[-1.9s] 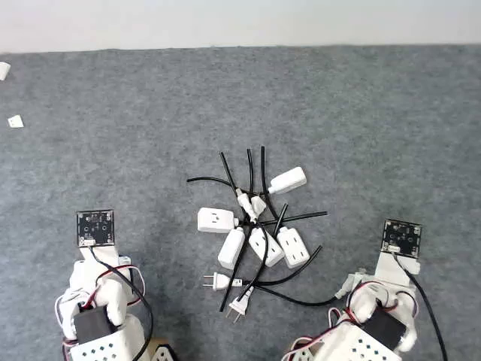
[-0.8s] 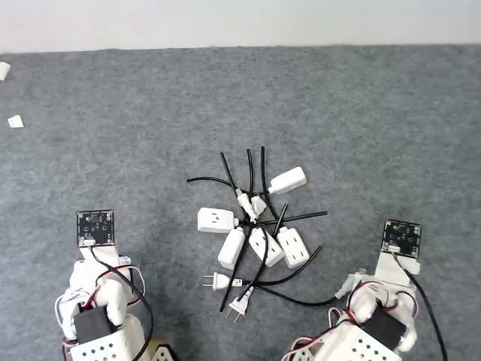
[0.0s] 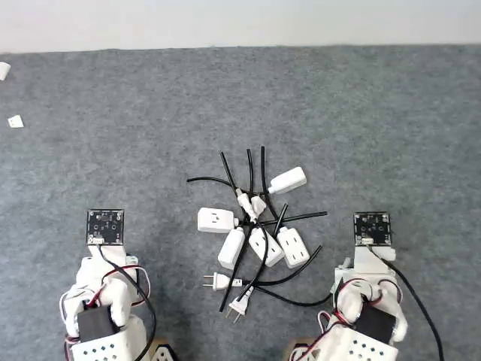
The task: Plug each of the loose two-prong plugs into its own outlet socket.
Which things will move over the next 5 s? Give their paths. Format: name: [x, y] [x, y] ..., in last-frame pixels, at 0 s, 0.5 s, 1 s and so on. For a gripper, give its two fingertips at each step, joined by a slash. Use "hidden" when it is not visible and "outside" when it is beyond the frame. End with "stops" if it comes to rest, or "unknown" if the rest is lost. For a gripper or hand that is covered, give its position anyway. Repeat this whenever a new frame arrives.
left gripper: [117, 263]/[125, 263] [110, 237]/[119, 236] [97, 223]/[111, 219] [96, 218]/[119, 209] [95, 223]/[117, 213] [95, 224]/[116, 212] [121, 221]/[141, 214] [169, 220]/[190, 223] [204, 231]/[225, 238] [220, 234]/[241, 243] [206, 231]/[227, 239]
right gripper: [350, 272]/[358, 272] [354, 258]/[363, 258] [350, 246]/[361, 245] [336, 229]/[352, 226] [278, 228]/[295, 221] [240, 242]/[256, 231] [276, 229]/[294, 224] [341, 229]/[360, 232] [353, 237]/[372, 240] [361, 241]/[380, 245] [361, 241]/[380, 245]

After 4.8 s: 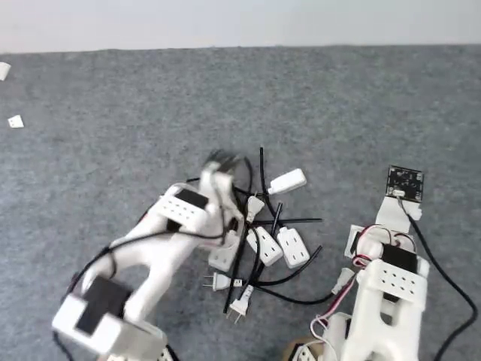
white outlet socket with black cord: [232, 232] [232, 232] [233, 232] [235, 230] [230, 222] [192, 193] [171, 217] [158, 218] [161, 223] [164, 218] [165, 219]
white two-prong plug with black cord: [247, 230] [247, 230] [247, 230] [246, 230] [236, 222] [188, 180] [147, 195] stops
white two-prong plug with black cord: [243, 239] [243, 239] [243, 238] [242, 236] [238, 232] [224, 223] [225, 235] stops
left gripper: [213, 229]/[233, 238] [196, 233]/[218, 240] [192, 235]/[214, 243] [208, 238]/[228, 246] [213, 234]/[232, 242] [178, 210]/[199, 214] [158, 232]/[179, 235] [148, 235]/[170, 235] [151, 239]/[173, 239] [154, 235]/[175, 235] [151, 234]/[177, 234]

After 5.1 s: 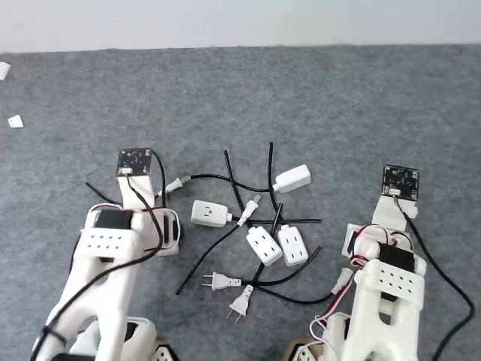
white two-prong plug with black cord: [225, 235] [225, 235] [225, 235] [225, 235] [225, 235] [223, 233] [221, 229] [225, 205] [219, 181] [213, 180] [215, 181]
left gripper: [150, 235]/[177, 235] [116, 225]/[143, 217] [109, 226]/[135, 216] [102, 226]/[127, 214] [96, 227]/[120, 214] stops
right gripper: [358, 240]/[377, 244] [324, 227]/[344, 226] [298, 227]/[312, 219] [273, 228]/[280, 212] [253, 226]/[255, 205] [250, 225]/[250, 211] [247, 222]/[246, 213] [250, 212]/[252, 203] [241, 211]/[249, 204] [228, 209]/[237, 204] [229, 209]/[238, 203]

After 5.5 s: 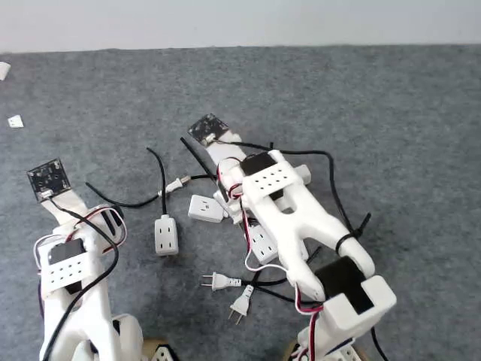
white two-prong plug with black cord: [217, 183] [213, 186] [212, 186] [212, 185] [216, 184] [218, 182] [211, 179] [190, 199] [184, 221] [192, 232] [202, 219]
left gripper: [96, 227]/[120, 214] [96, 227]/[120, 214] [96, 227]/[120, 214] [96, 227]/[120, 214] [96, 227]/[120, 214] [96, 227]/[121, 214] [101, 232]/[125, 222] [115, 242]/[140, 241] [127, 251]/[150, 260] [135, 259]/[154, 274] [105, 237]/[128, 234]
right gripper: [231, 209]/[239, 203] [225, 212]/[234, 206] [225, 212]/[233, 206] [225, 212]/[233, 206] [230, 210]/[238, 204] [232, 208]/[240, 202] [230, 206]/[238, 200] [217, 227]/[224, 220] [211, 243]/[217, 235] [214, 246]/[220, 238] [217, 239]/[225, 233]

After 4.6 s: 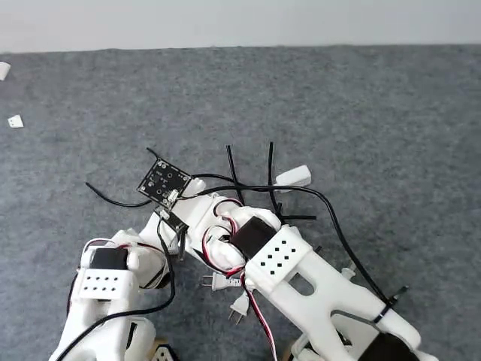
white two-prong plug with black cord: [194, 235] [204, 215] [183, 209] [172, 208] [168, 210] [169, 210] [173, 209] [173, 205] [169, 202] [164, 200] [160, 198]
left gripper: [136, 260]/[155, 277] [97, 232]/[121, 223] [84, 229]/[107, 219] [78, 229]/[101, 217] stops
right gripper: [215, 247]/[221, 239] [217, 237]/[225, 231] [198, 231]/[206, 224] [188, 229]/[195, 221] [186, 228]/[193, 221] [187, 227]/[193, 219] [191, 222]/[195, 213] [190, 216]/[194, 207] [186, 213]/[191, 204] [183, 211]/[187, 202] [180, 210]/[184, 201]

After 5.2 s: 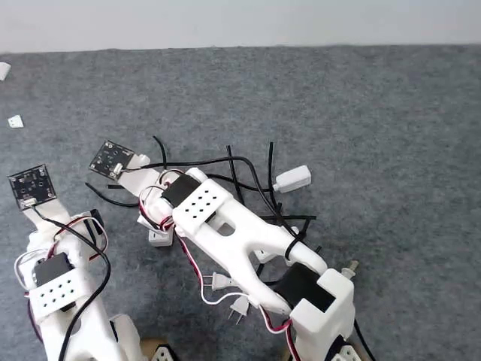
white outlet socket with black cord: [161, 211] [161, 211] [168, 215] [166, 217] [167, 218] [166, 218] [167, 219] [167, 220] stops
white two-prong plug with black cord: [159, 198] [156, 197] [156, 198] [158, 203] [156, 207] [154, 208] [154, 208] [154, 211] [153, 214] [147, 213] [139, 212]
right gripper: [179, 210]/[183, 201] [177, 208]/[180, 199] [177, 208]/[181, 199] [179, 212]/[181, 203] [178, 214]/[180, 205] [177, 214]/[179, 205] [177, 214]/[178, 205] [177, 216]/[178, 207] [175, 216]/[176, 207] [170, 219]/[171, 210] [163, 223]/[166, 214]

